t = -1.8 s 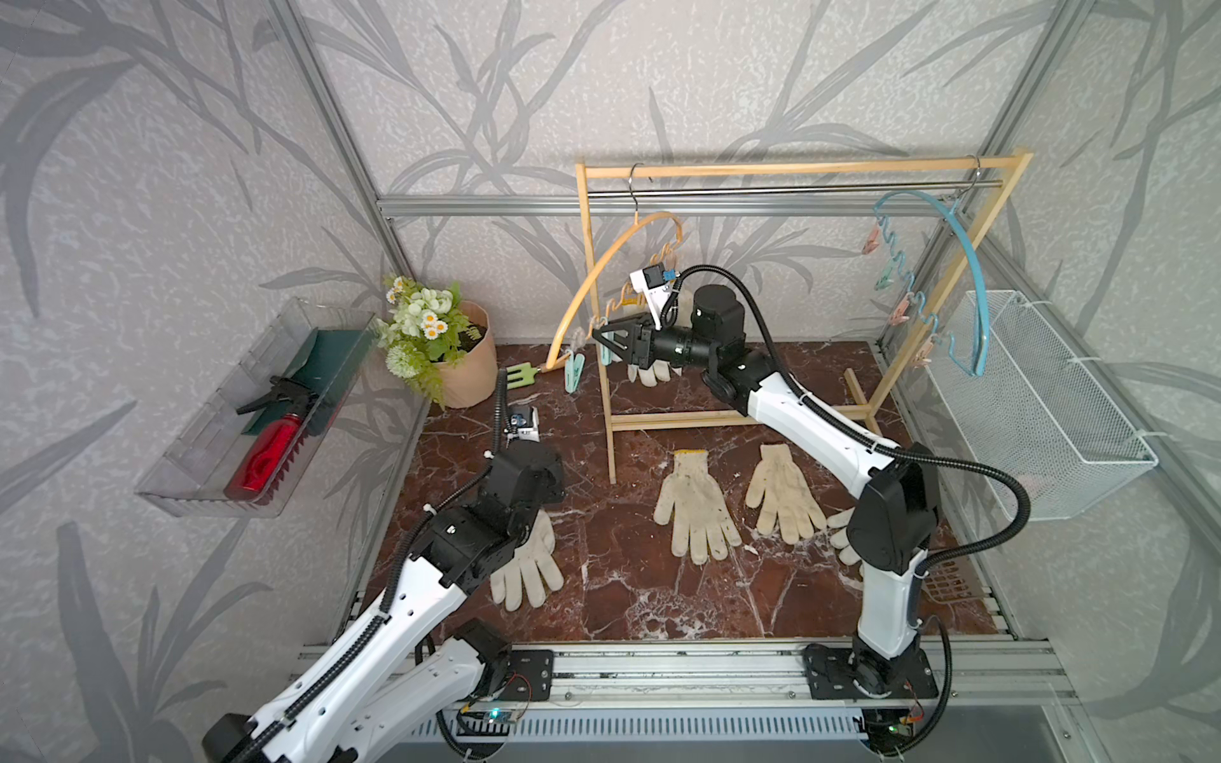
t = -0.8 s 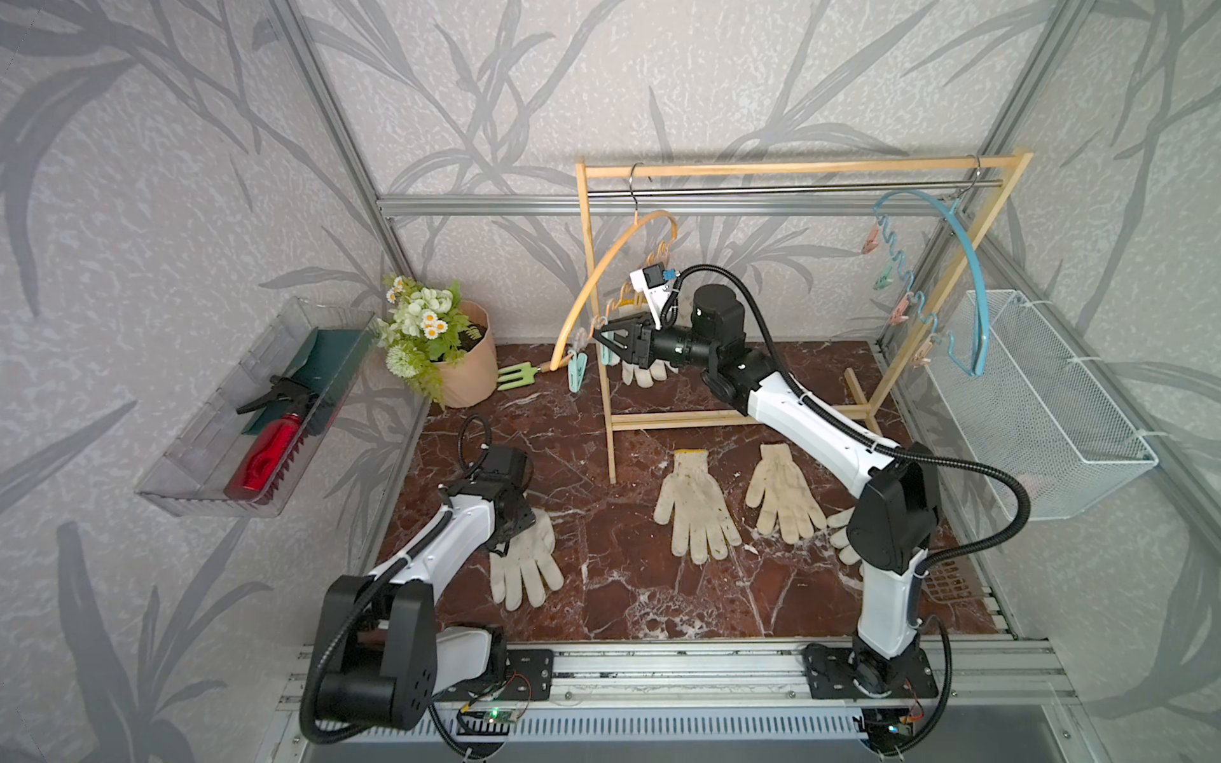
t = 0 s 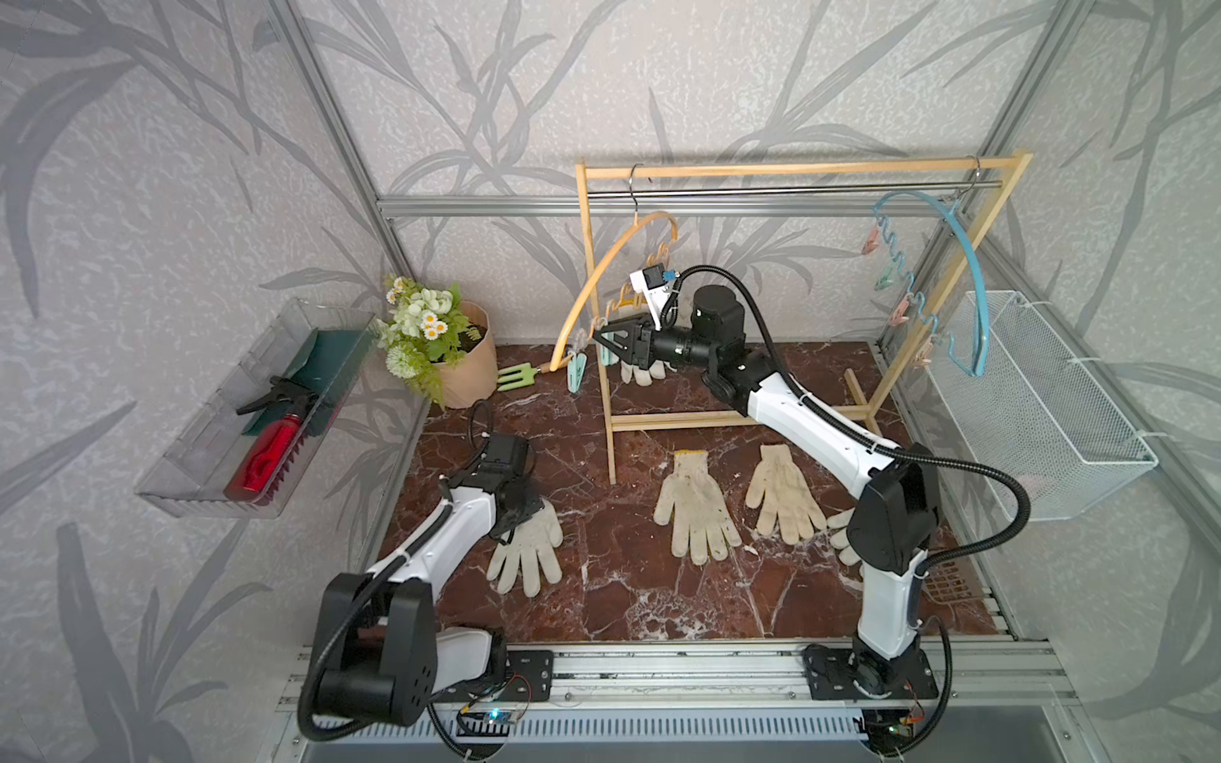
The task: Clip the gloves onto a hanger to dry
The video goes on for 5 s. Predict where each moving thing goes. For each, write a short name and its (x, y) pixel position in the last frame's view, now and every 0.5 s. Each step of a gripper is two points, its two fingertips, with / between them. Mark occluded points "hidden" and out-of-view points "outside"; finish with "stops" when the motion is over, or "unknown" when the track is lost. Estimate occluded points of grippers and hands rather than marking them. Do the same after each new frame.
white glove with yellow cuff: (527, 542) (572, 473) (592, 436) (600, 421) (603, 409) (605, 401) (607, 404) (607, 374) (611, 396) (609, 405) (619, 393)
robot's left gripper: (520, 512)/(521, 511) (566, 457)/(567, 457) (586, 416)/(587, 417) (595, 407)/(597, 407) (596, 396)/(597, 396) (595, 384)/(596, 385) (586, 389)/(600, 391) (562, 409)/(588, 413) (552, 420)/(580, 424) (559, 405)/(587, 409) (561, 399)/(588, 403)
robot's right gripper: (594, 332)/(600, 328) (594, 331)/(600, 326) (595, 332)/(600, 328) (594, 333)/(600, 329) (594, 332)/(600, 329) (594, 332)/(600, 327) (594, 332)/(607, 323) (593, 333)/(606, 324) (597, 345)/(612, 333) (588, 363)/(605, 347) (589, 366)/(606, 348)

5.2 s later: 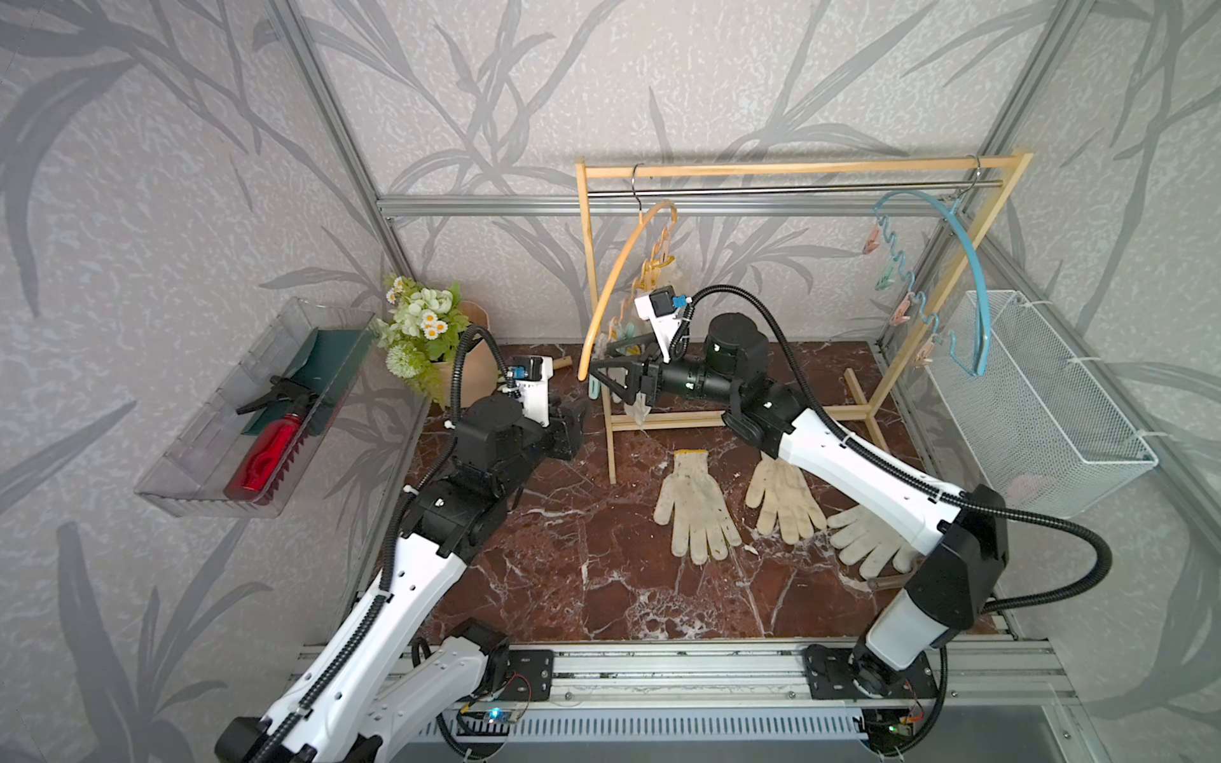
robot's left gripper: (561, 399)/(589, 403) (561, 397)/(589, 401) (561, 397)/(589, 401) (561, 397)/(588, 401) (560, 397)/(588, 401) (558, 397)/(585, 401) (557, 397)/(584, 402) (556, 397)/(584, 402) (556, 397)/(584, 402) (557, 417)/(584, 421) (587, 468)/(606, 467)

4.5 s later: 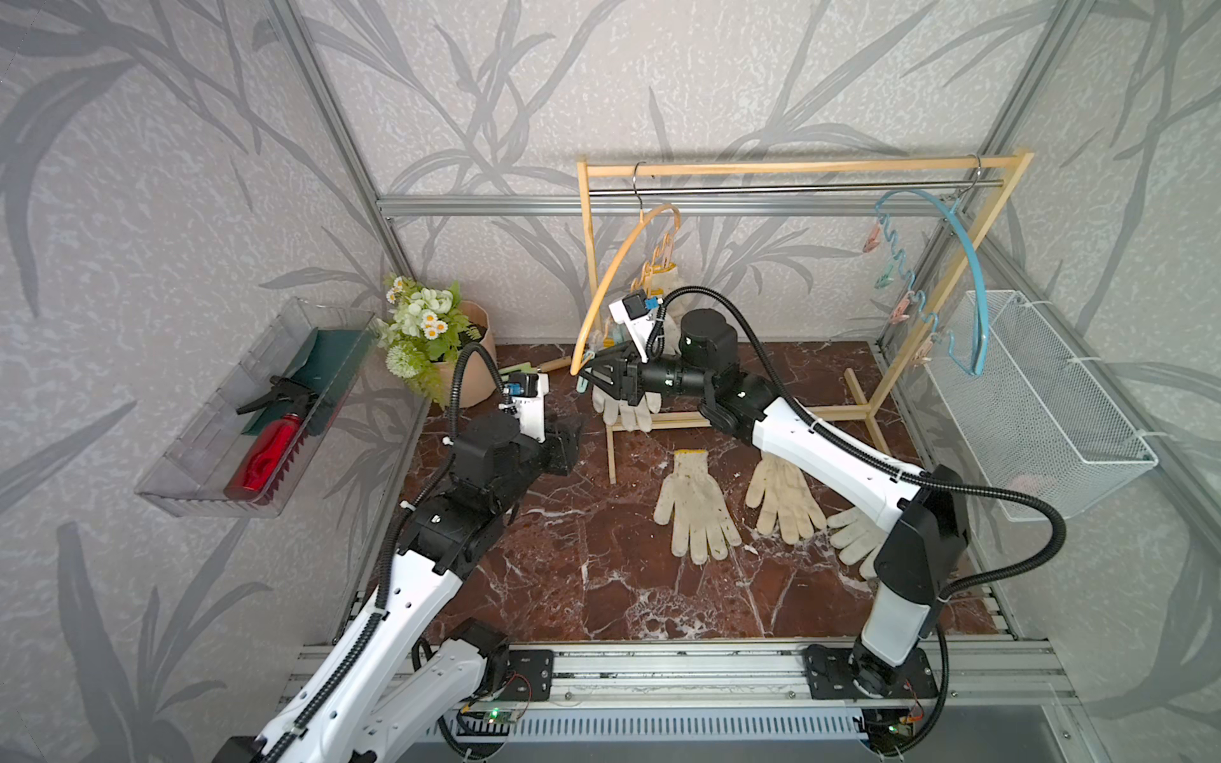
white glove with yellow cuff: (696, 507) (696, 507) (696, 507) (696, 507) (696, 507) (696, 507) (696, 507) (696, 504) (667, 527) (627, 502) (595, 479)
robot's left gripper: (558, 415)/(584, 419) (583, 463)/(601, 462) (648, 503)/(666, 505) (684, 508)/(699, 511) (622, 531)/(638, 536) (665, 481)/(681, 485) (673, 478)/(692, 482) (684, 470)/(699, 474) (664, 491)/(666, 492) (623, 476)/(625, 477) (569, 447)/(571, 447)

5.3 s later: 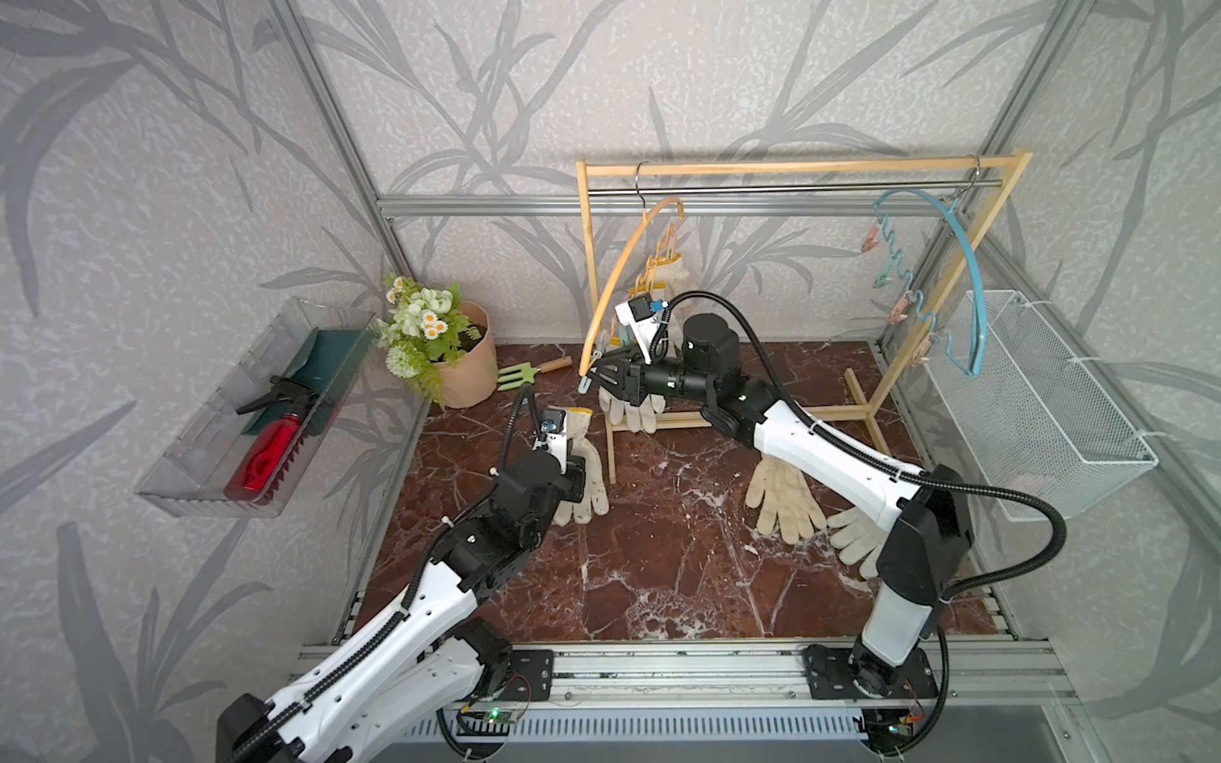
white glove with yellow cuff: (578, 469) (576, 454) (579, 447) (583, 439) (590, 432) (603, 428) (629, 418) (625, 428) (648, 425) (656, 427) (659, 427)
robot's left gripper: (568, 442)/(570, 443) (567, 429)/(570, 430) (567, 424)/(570, 425) (574, 413)/(576, 414) (577, 408)/(580, 408) (561, 413)/(586, 420) (531, 396)/(577, 403) (577, 358)/(635, 373) stops
robot's right gripper: (583, 367)/(589, 362) (583, 368)/(589, 363) (583, 369)/(589, 363) (582, 371)/(588, 366) (580, 372)/(593, 362) (630, 364)/(648, 349) (714, 341)/(747, 329) (813, 302)/(874, 297) (924, 274)/(1004, 289) (931, 281)/(999, 298) (887, 279)/(928, 289)

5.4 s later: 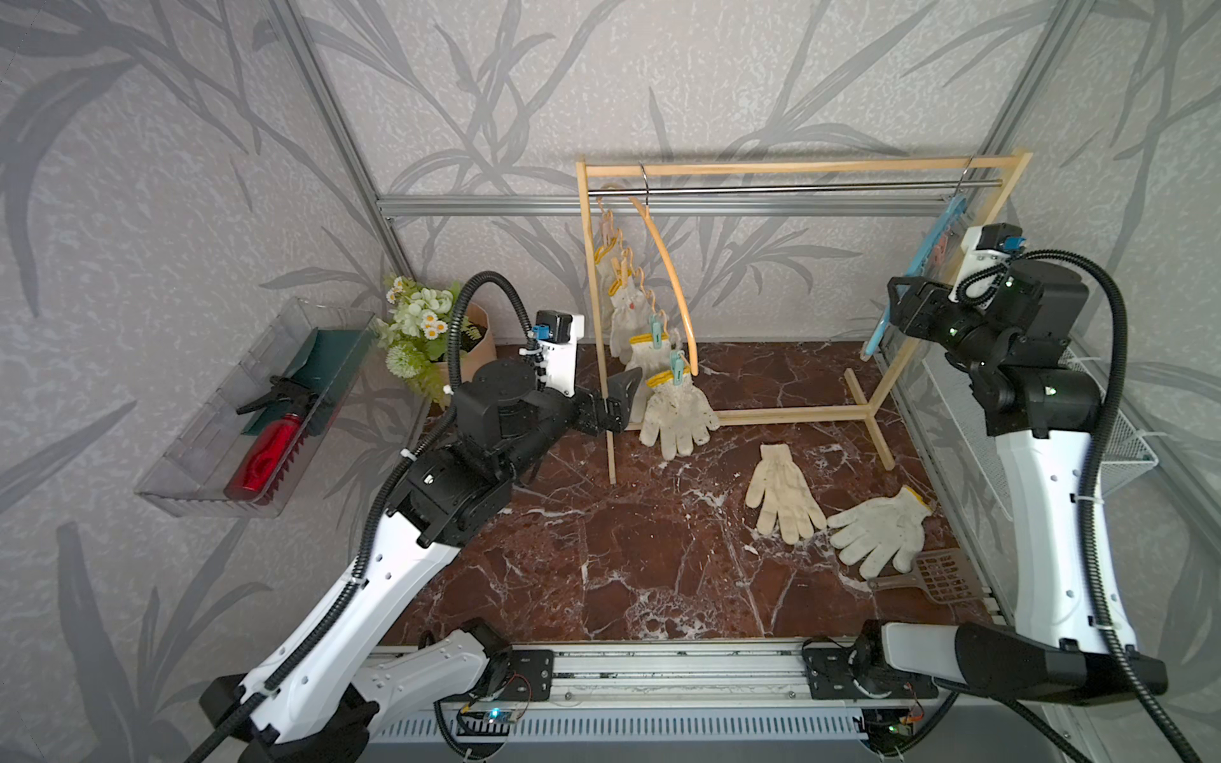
white glove with yellow cuff: (677, 412) (663, 424) (676, 412) (663, 416) (672, 416) (676, 415) (677, 415) (674, 415) (668, 419) (667, 415) (652, 407)
blue clip hanger: (914, 273) (905, 269) (862, 267) (824, 267) (814, 266) stops
robot's left gripper: (582, 355)/(639, 372) (582, 356)/(639, 374) (580, 356)/(638, 373) (577, 360)/(635, 377) (580, 361)/(637, 378) (625, 377)/(673, 391) (693, 342)/(736, 362) (729, 330)/(767, 352) (745, 330)/(775, 349) (723, 305)/(745, 315) (726, 300)/(733, 304)
robot's right gripper: (891, 283)/(923, 291) (874, 286)/(892, 290) (817, 290)/(830, 291) (781, 289)/(797, 290) (755, 284)/(783, 284) (751, 301)/(787, 298) (751, 308)/(785, 302) (751, 304)/(781, 299) (747, 304)/(775, 298) (776, 305)/(809, 304) (824, 293)/(859, 297)

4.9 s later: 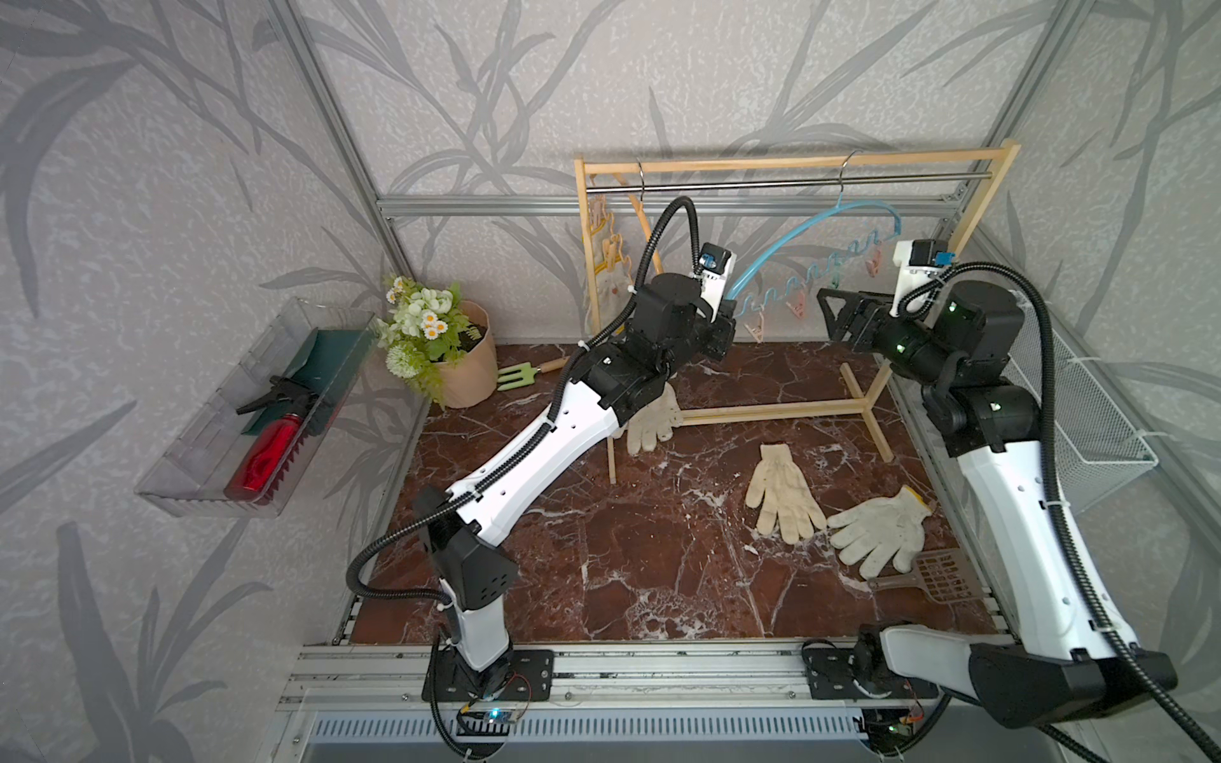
white glove with yellow cuff: (649, 406) (662, 410) (628, 425) stops
robot's left gripper: (721, 299)/(733, 304) (718, 296)/(723, 299) (693, 289)/(697, 291) stops
robot's right gripper: (820, 293)/(855, 296) (817, 295)/(852, 299) (813, 295)/(848, 299) (834, 277)/(869, 276) (845, 279)/(877, 279) (840, 270)/(868, 270) (839, 271)/(864, 271) (842, 271)/(865, 271) (845, 286)/(870, 286) (850, 271)/(875, 270) (852, 267)/(874, 266)

